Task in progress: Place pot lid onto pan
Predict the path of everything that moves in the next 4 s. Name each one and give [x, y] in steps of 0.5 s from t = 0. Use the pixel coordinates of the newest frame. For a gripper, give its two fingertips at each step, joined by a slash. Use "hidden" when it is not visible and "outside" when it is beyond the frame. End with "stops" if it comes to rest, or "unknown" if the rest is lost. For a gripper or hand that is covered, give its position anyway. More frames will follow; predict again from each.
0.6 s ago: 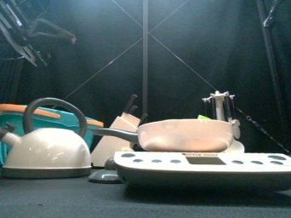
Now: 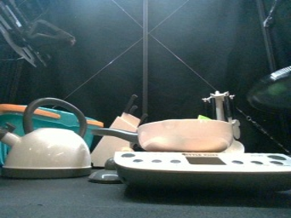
dark transparent pot lid: [289, 89] [253, 94] [216, 99] [187, 105] [184, 113] [183, 115] [184, 116] [186, 117] [186, 117]
right gripper: outside outside outside [181, 95]/[189, 97] [177, 106]/[186, 107] [176, 108]/[185, 109] [176, 109]/[186, 110] [174, 107]/[192, 108] [169, 101]/[193, 103]

